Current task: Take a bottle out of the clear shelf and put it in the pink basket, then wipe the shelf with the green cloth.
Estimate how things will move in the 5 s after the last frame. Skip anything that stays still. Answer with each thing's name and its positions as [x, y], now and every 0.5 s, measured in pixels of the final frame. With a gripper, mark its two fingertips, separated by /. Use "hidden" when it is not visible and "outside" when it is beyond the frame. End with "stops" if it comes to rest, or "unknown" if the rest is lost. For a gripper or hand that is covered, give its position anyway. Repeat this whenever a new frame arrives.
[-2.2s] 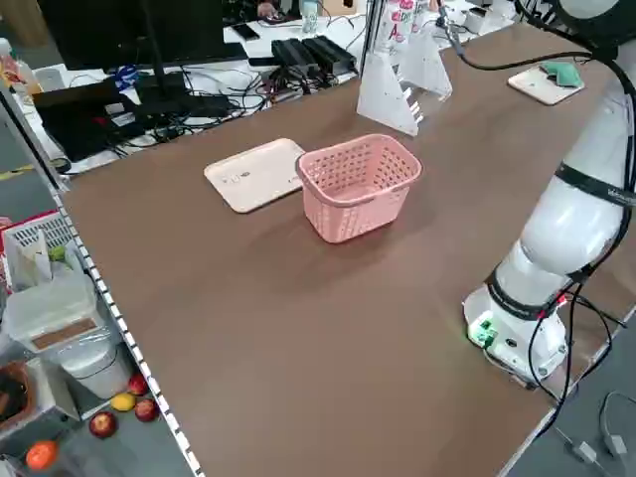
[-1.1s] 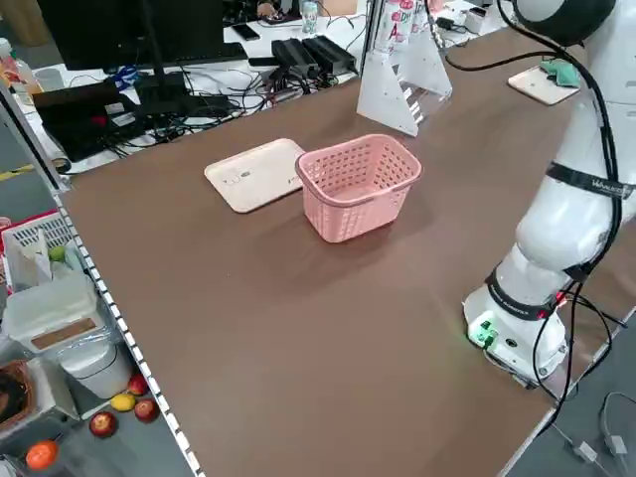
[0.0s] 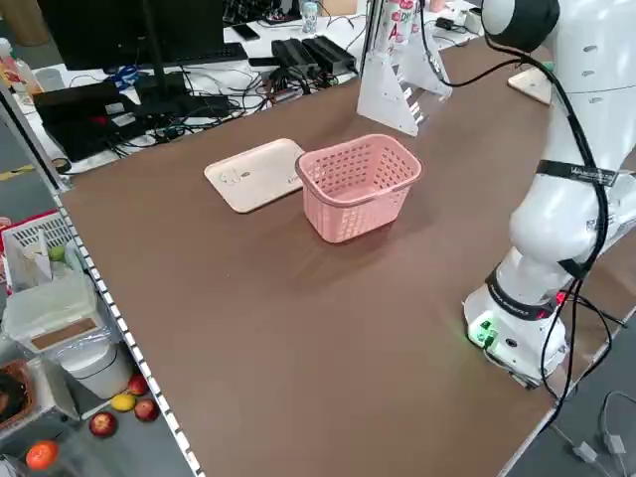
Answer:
white bottle with pink cap: [396, 20] [396, 20] [396, 20] [396, 20] [396, 20] [396, 20] [396, 20] [397, 19] [399, 17] [401, 15] [404, 6]
right gripper: outside outside outside outside outside outside outside outside outside [563, 68]/[559, 65] [563, 55]/[559, 52]

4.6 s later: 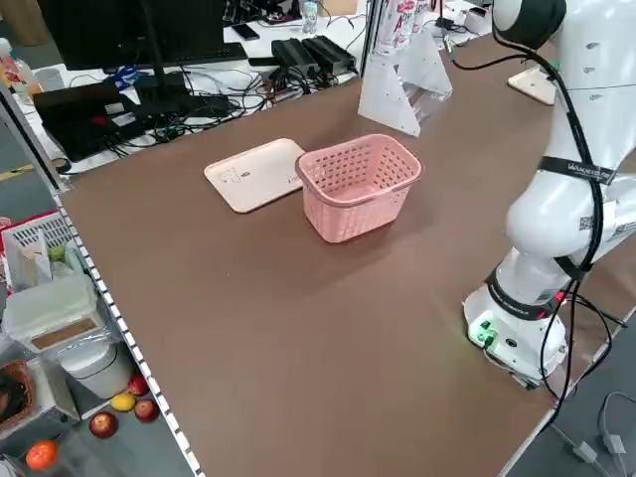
white bottle with pink cap: [401, 15] [404, 4] [365, 28] [361, 69] [357, 109] [354, 145] [353, 160] [352, 175] [351, 180] stops
green cloth: [560, 73] [558, 67] [556, 54] [548, 37] [539, 20] [532, 7] hidden hidden hidden [454, 24] hidden
left gripper: outside outside outside outside outside [344, 110]/[353, 101] [343, 127]/[352, 118] [343, 145]/[352, 135] [342, 150]/[351, 141] stops
right gripper: [563, 68]/[559, 65] [562, 52]/[558, 49] [558, 33]/[555, 30] outside outside outside outside outside outside [458, 16]/[457, 12] [447, 17]/[446, 13]

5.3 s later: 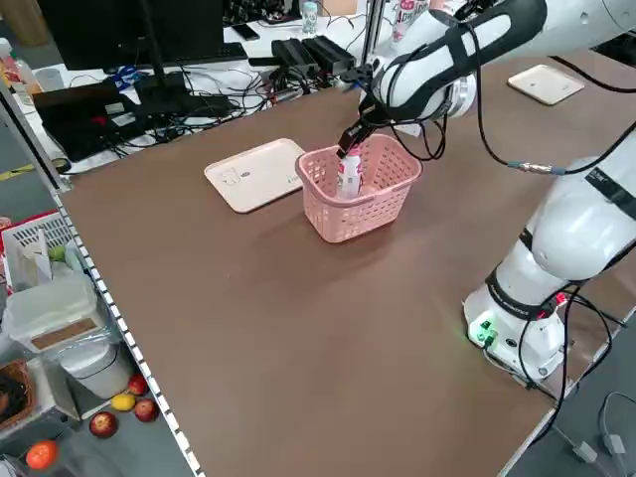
green cloth: hidden [425, 30] hidden hidden hidden hidden hidden [423, 51] [421, 53] stops
left gripper: [341, 155]/[350, 145] [341, 157]/[350, 147] [341, 157]/[350, 147] [340, 156]/[351, 145] [338, 154]/[352, 142] [338, 126]/[351, 116] [338, 99]/[350, 90] [338, 77]/[350, 69] outside outside outside
right gripper: [439, 18]/[438, 14] [428, 20]/[427, 16] [432, 22]/[431, 18] [432, 23]/[431, 19] [431, 24]/[430, 20] [428, 27]/[427, 23] [425, 31]/[425, 27] [422, 34]/[422, 30] [418, 36]/[418, 32] [414, 37]/[414, 33] [412, 37]/[412, 33]

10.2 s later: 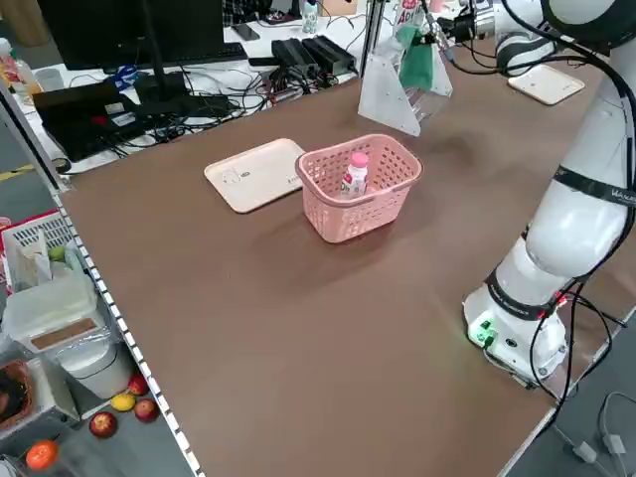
green cloth: [415, 58] [425, 64] [435, 70] [444, 77] [440, 78] [436, 79] [432, 81] [430, 85] [427, 89] stops
right gripper: [413, 42]/[413, 38] [423, 48]/[422, 44] [432, 54]/[431, 50] [441, 60]/[440, 56] [436, 61]/[435, 57] [431, 62]/[430, 58] [426, 65]/[425, 61] [424, 71]/[422, 67] [421, 76]/[419, 72] stops

